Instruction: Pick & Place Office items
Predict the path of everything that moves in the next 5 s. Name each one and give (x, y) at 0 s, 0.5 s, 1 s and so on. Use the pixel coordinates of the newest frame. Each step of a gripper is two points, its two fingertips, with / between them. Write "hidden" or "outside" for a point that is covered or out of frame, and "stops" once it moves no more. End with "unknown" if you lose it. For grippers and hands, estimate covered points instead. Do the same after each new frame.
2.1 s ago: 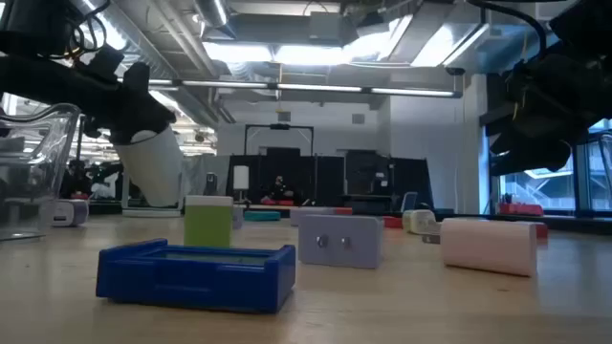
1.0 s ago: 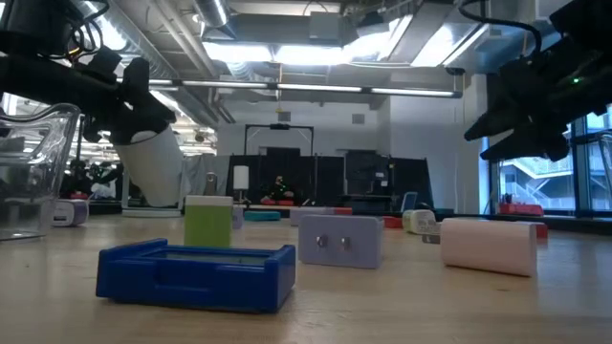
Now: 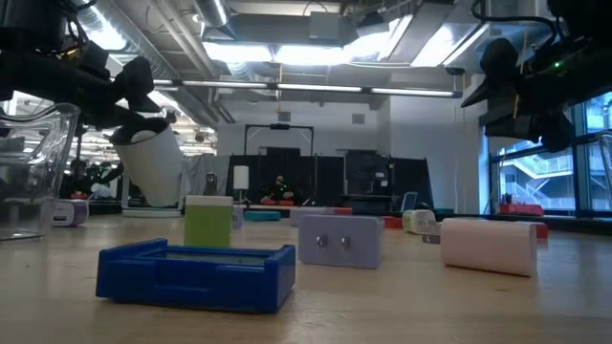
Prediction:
small red block: (392, 222) (392, 222) (392, 222) (392, 222) (392, 222) (392, 222) (392, 222) (392, 222) (372, 198) (340, 158) (320, 64)
robot's left gripper: (146, 119)/(160, 111) (171, 70)/(176, 54) (190, 23)/(199, 12) (228, 24)/(240, 18) (222, 41)/(236, 34) (224, 41)/(239, 35) (227, 52)/(241, 45) (227, 52)/(241, 45) (228, 52)/(242, 45) (228, 54)/(242, 47) (235, 64)/(248, 58)
robot's right gripper: (460, 106)/(483, 132) (450, 78)/(467, 107) (451, 42)/(474, 60) (422, 82)/(447, 94) (406, 158)/(414, 164) (414, 212)/(403, 207) (413, 230)/(402, 226) (405, 229)/(406, 229) (385, 222)/(393, 223) (331, 159)/(340, 168) (314, 59)/(319, 73)

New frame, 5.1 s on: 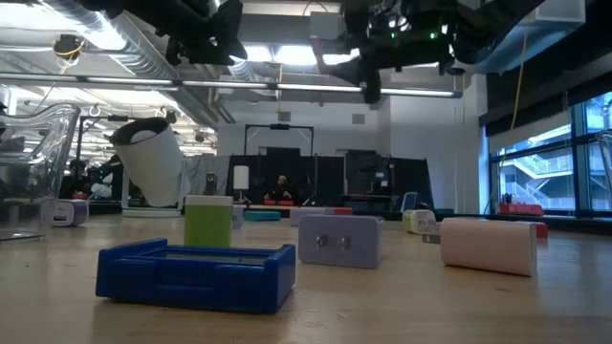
small red block: (318, 51) (316, 43) (335, 12) (420, 10) (572, 48) hidden hidden hidden hidden hidden hidden
robot's left gripper: (235, 63)/(248, 58) (234, 63)/(247, 58) (233, 67)/(246, 63) (233, 70)/(246, 62) (242, 73)/(254, 59) (258, 96)/(271, 81) (262, 94)/(275, 78) (269, 81)/(281, 63) (268, 80)/(280, 63) (267, 63)/(279, 50) (257, 51)/(269, 41)
robot's right gripper: (314, 53)/(318, 67) (310, 42)/(314, 57) (324, 6)/(324, 27) outside outside outside outside outside outside outside (479, 134)/(485, 136)

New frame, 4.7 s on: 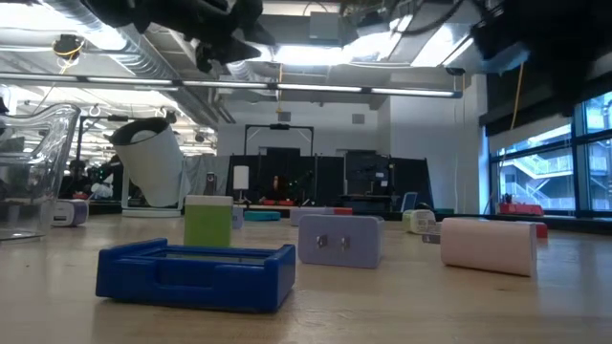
small teal block: hidden hidden hidden hidden hidden hidden hidden hidden hidden (455, 215) (424, 175)
robot's left gripper: (262, 54)/(274, 43) (257, 49)/(269, 41) (248, 56)/(261, 52) (238, 64)/(252, 60) (238, 64)/(251, 61) (238, 70)/(251, 67) (237, 74)/(250, 72) (237, 75)/(250, 72) (237, 76)/(250, 74) (237, 78)/(250, 74) (235, 89)/(248, 84)
robot's right gripper: (569, 113)/(565, 118) (453, 155)/(472, 155) (446, 191)/(475, 195) (457, 209)/(485, 218) (446, 203)/(472, 212) (441, 204)/(474, 215) (450, 200)/(485, 207) (444, 218)/(477, 227) (453, 227)/(478, 228) (450, 225)/(469, 226) (406, 179)/(422, 186)

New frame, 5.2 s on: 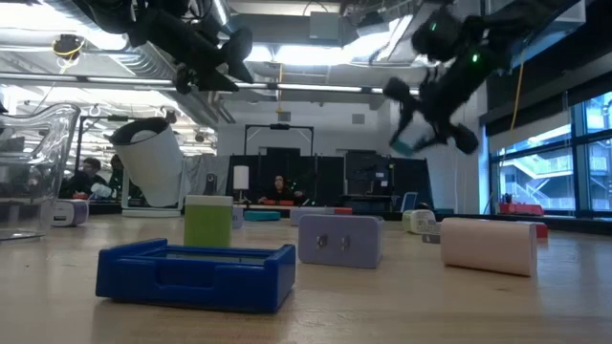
small teal block: (403, 148) (368, 45) hidden hidden hidden hidden hidden hidden hidden hidden hidden
robot's left gripper: (240, 90)/(253, 82) (261, 86)/(270, 73) (271, 79)/(279, 60) (271, 67)/(281, 46) (267, 57)/(277, 35) (266, 56)/(277, 34) (264, 59)/(275, 37) (264, 57)/(275, 35) (265, 57)/(276, 35) (265, 60)/(277, 41) (236, 109)/(241, 100)
robot's right gripper: (387, 142)/(401, 152) (359, 35)/(364, 52) outside/(354, 7) outside outside outside outside outside outside outside outside

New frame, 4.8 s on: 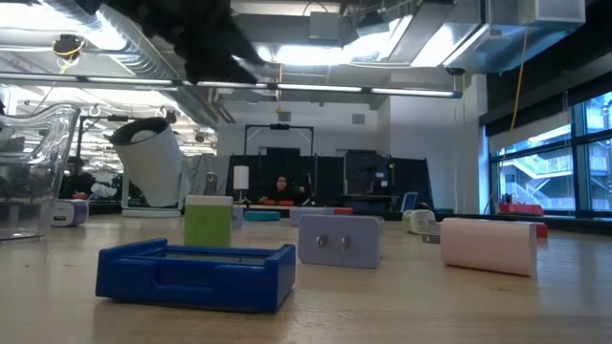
small lavender charger: (232, 217) (231, 216) (230, 214) (229, 213) (254, 144) (280, 75) hidden hidden (19, 17) hidden hidden
robot's left gripper: (256, 83)/(263, 66) (210, 148)/(221, 142) (211, 199)/(230, 203) (209, 217)/(226, 223) (227, 204)/(247, 202) (280, 92)/(297, 69) (285, 2)/outside outside outside outside outside
robot's right gripper: outside outside outside/(594, 83) outside/(574, 85) (602, 62)/(568, 89) (496, 73)/(491, 85) (393, 44)/(407, 57) (386, 42)/(400, 55) (386, 43)/(400, 55) (379, 64)/(392, 72) (369, 82)/(384, 86)

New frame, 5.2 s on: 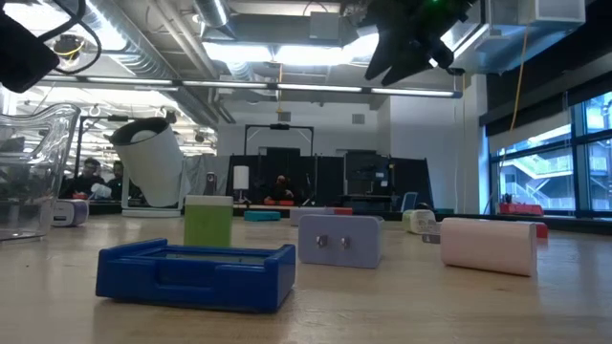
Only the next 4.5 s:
purple and white USB charger: (68, 212) (68, 212) (68, 212) (68, 212) (68, 212) (68, 212) (68, 212) (68, 212) (66, 212) (55, 213)
robot's left gripper: outside outside outside outside (224, 74)/(242, 48) (214, 127)/(238, 101) (105, 171)/(143, 162) (40, 195)/(92, 194) (31, 220)/(87, 217) (45, 219)/(76, 217)

